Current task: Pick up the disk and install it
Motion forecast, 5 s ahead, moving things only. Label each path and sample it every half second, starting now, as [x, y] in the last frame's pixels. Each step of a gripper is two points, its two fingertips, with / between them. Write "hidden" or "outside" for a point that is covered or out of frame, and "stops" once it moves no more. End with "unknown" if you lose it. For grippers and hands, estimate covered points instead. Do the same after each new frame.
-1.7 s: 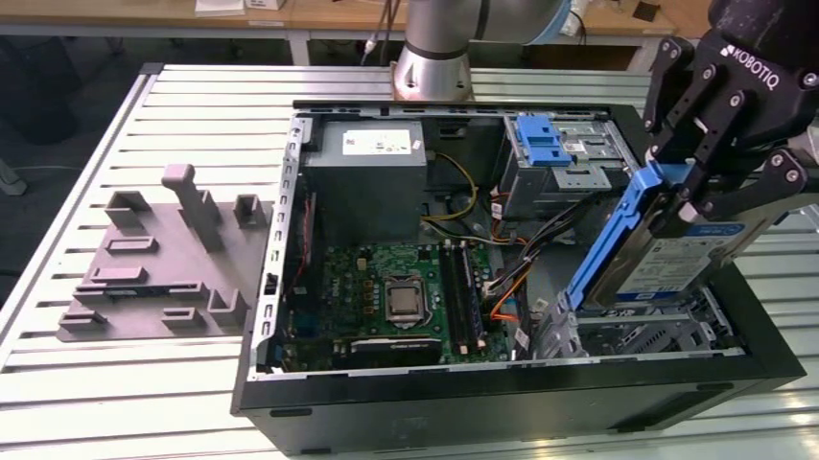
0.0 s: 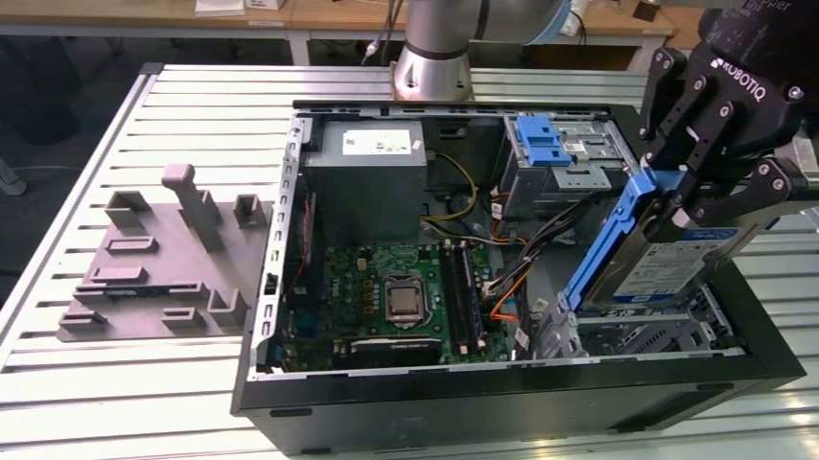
hard disk in blue caddy: [668, 245] [666, 248] [664, 251] [663, 253] [661, 255] [659, 258] [657, 260] [656, 262] [654, 264] stops
gripper: [640, 208]/[656, 236] [638, 211]/[653, 239] [636, 213]/[651, 242] [633, 216]/[649, 245] [632, 218]/[647, 247] [630, 221]/[645, 249] [628, 224]/[643, 252] [626, 226]/[640, 254] [624, 229]/[639, 257] stops

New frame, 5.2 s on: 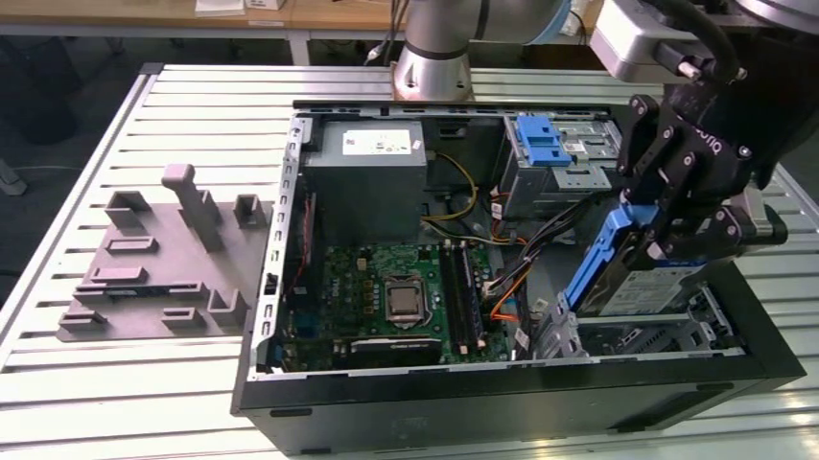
hard disk in blue caddy: [649, 270] [646, 272] [643, 276] [640, 279] [639, 280] [634, 288] [626, 300] [617, 311] [609, 323] [603, 332] [603, 332]
gripper: [619, 236]/[633, 263] [617, 239]/[630, 267] [614, 243]/[627, 271] [611, 247]/[624, 275] [610, 249]/[623, 276] [610, 248]/[623, 276] [608, 247]/[623, 281] [603, 254]/[618, 287] [603, 266]/[611, 284] [605, 276]/[606, 278] [605, 277]/[605, 277]

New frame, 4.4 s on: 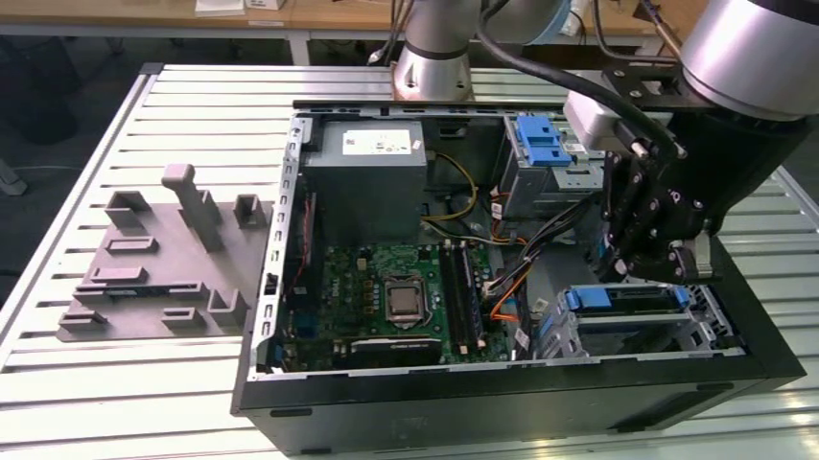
gripper: [605, 276]/[606, 278] [605, 277]/[605, 277] [602, 280]/[603, 281] [601, 281]/[602, 282] [601, 282]/[602, 282] [601, 282]/[602, 282] [606, 281]/[607, 282] [624, 281]/[624, 281] [644, 280]/[645, 280] [654, 279]/[655, 280] [662, 274]/[662, 275]

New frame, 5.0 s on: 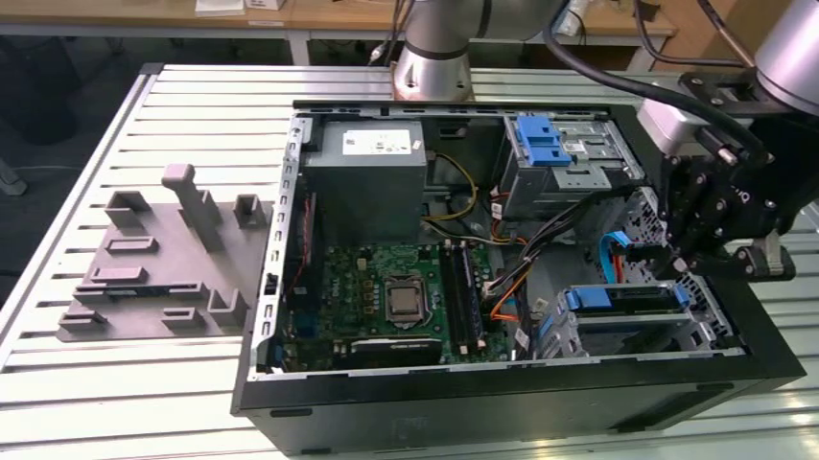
gripper: [662, 274]/[662, 275] [665, 264]/[665, 265] [662, 254]/[663, 254] [660, 250]/[661, 250] [659, 249]/[660, 250] [655, 244]/[659, 252] [650, 242]/[657, 255] [647, 239]/[654, 252] [646, 242]/[654, 255] stops

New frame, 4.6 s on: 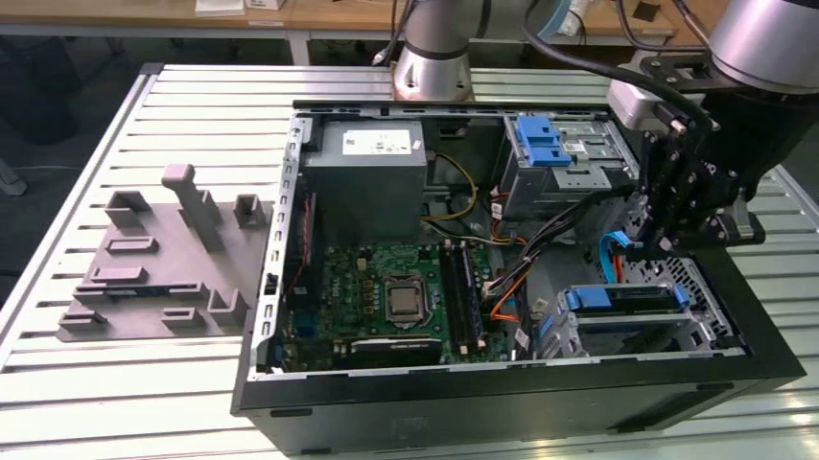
gripper: [645, 244]/[652, 257] [647, 248]/[650, 254] [645, 249]/[648, 255] [646, 260]/[649, 266] [647, 266]/[651, 272] [646, 268]/[650, 274] [646, 276]/[650, 282] stops

